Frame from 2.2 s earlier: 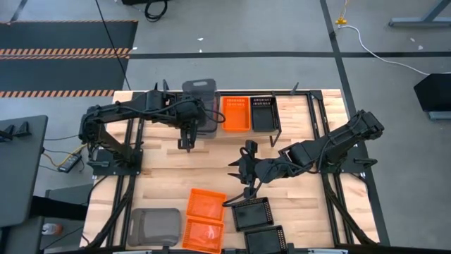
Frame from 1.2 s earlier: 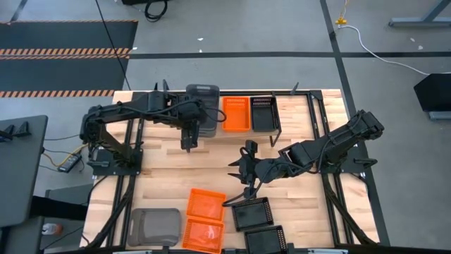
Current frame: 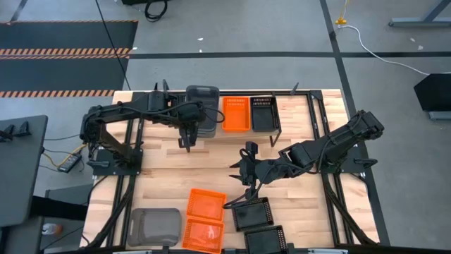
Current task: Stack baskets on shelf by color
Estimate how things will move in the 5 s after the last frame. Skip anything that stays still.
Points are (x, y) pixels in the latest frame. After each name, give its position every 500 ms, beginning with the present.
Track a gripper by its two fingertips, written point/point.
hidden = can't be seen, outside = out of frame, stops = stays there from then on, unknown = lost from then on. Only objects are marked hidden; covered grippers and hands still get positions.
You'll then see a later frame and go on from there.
orange basket: (206, 205) (206, 205) (206, 205) (206, 205) (206, 205) (206, 205) (206, 205) (205, 203) (203, 201) (202, 199) (213, 197)
robot's left gripper: (194, 121)/(195, 127) (192, 124)/(193, 130) (195, 129)/(197, 134) (193, 128)/(194, 134) (195, 162)/(196, 169) (198, 189)/(199, 196) (193, 215)/(194, 223) (185, 219)/(186, 226) (182, 218)/(183, 225) (183, 213)/(185, 220) (179, 203)/(180, 211)
robot's right gripper: (230, 175)/(230, 168) (230, 177)/(230, 169) (230, 177)/(230, 169) (230, 177)/(230, 169) (230, 177)/(231, 169) (245, 196)/(244, 188) (242, 216)/(239, 209) (227, 222)/(223, 217) (226, 209)/(222, 205) (223, 204)/(221, 203) (221, 204)/(221, 204)

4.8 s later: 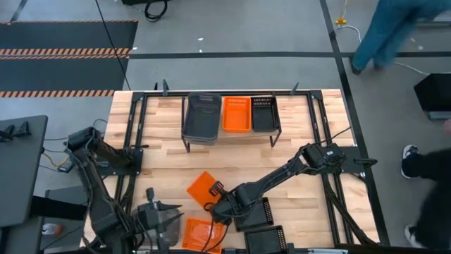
orange basket: (207, 193) (223, 203) (216, 186) (221, 141) (232, 116) (238, 112) stops
robot's right gripper: (223, 203)/(223, 203) (224, 202)/(224, 202) (230, 183)/(230, 183) (239, 143)/(239, 142) (243, 114)/(243, 113) (249, 111)/(249, 111) (245, 111)/(245, 111) (245, 127)/(246, 124) (242, 144)/(243, 138) (251, 196)/(250, 190) (257, 205)/(255, 199)

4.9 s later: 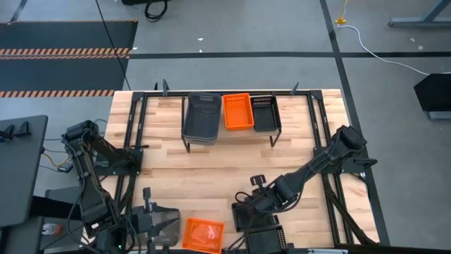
black basket: (252, 214) (253, 209) (254, 185) (254, 180) (254, 181) (251, 176) (244, 183) (228, 188) (228, 165) (238, 130) (244, 108)
robot's right gripper: (256, 206)/(254, 200) (255, 200)/(254, 195) (256, 167)/(257, 162) (240, 191)/(242, 186) (241, 199)/(243, 194) (241, 194)/(243, 189) (241, 200)/(242, 199) (234, 206)/(234, 205) (226, 188)/(226, 187) (246, 150)/(246, 149) (246, 124)/(246, 123)

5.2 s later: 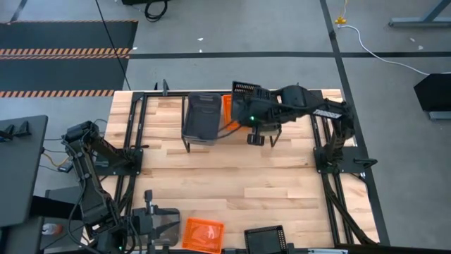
black basket: (245, 102) (248, 101) (254, 101) (265, 111) (264, 114) stops
robot's left gripper: (179, 214)/(180, 222) (179, 214)/(179, 222) (179, 215)/(179, 223) (179, 214)/(179, 222) (181, 211)/(182, 219) (181, 211)/(182, 219) (181, 211)/(182, 219) (181, 211)/(182, 219) (181, 212)/(182, 220) (182, 214)/(182, 222) (185, 225)/(184, 233)
robot's right gripper: (246, 120)/(246, 119) (249, 116)/(249, 115) (253, 115)/(253, 114) (274, 123)/(274, 123) (275, 121)/(275, 121) (267, 125)/(267, 124) (266, 131)/(266, 128) (266, 135)/(268, 127) (263, 170)/(264, 162) (267, 217)/(266, 207) (262, 238)/(261, 228)

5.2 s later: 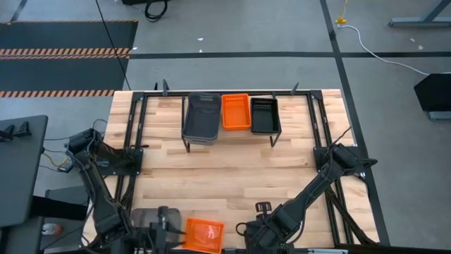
black basket: (266, 242) (266, 242) (262, 236) (254, 196) (254, 176) (254, 176) (254, 176) (250, 162) (246, 147) (242, 132) (249, 111)
robot's left gripper: (187, 235)/(186, 243) (196, 244)/(194, 252) (206, 230)/(205, 236) (212, 219)/(211, 225) stops
robot's right gripper: (262, 238)/(260, 229) (262, 234)/(260, 225) (258, 227)/(256, 218) (252, 187)/(250, 180) (258, 185)/(257, 178) (271, 197)/(267, 190) (270, 197)/(266, 190) (260, 207)/(260, 207) (248, 195)/(247, 195) (234, 155)/(234, 155) (237, 130)/(237, 129)

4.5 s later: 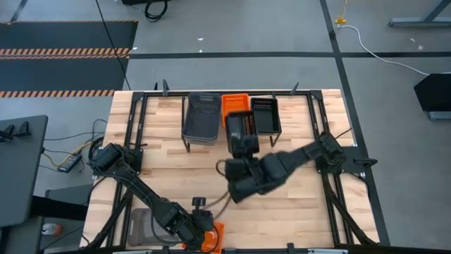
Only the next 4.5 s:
black basket: (242, 132) (249, 111) (258, 109) (268, 110) (267, 112) (265, 115) stops
orange basket: (203, 235) (203, 235) (203, 235) (203, 235) (203, 235) (203, 235) (203, 235) (204, 236) (210, 235) (214, 228)
robot's left gripper: (211, 221)/(210, 227) (211, 221)/(210, 227) (211, 221)/(210, 227) (211, 221)/(210, 227) (211, 221)/(210, 227) (210, 221)/(210, 228) (210, 221)/(210, 228) (211, 222)/(211, 228) (220, 227)/(219, 234) (221, 229)/(220, 236)
robot's right gripper: (234, 155)/(234, 155) (237, 130)/(237, 129) (258, 130)/(258, 129) (261, 130)/(261, 129) (259, 131)/(259, 130) (257, 130)/(259, 124) (262, 132)/(264, 124) (252, 147)/(254, 140) (248, 179)/(249, 172) (243, 208)/(243, 200)

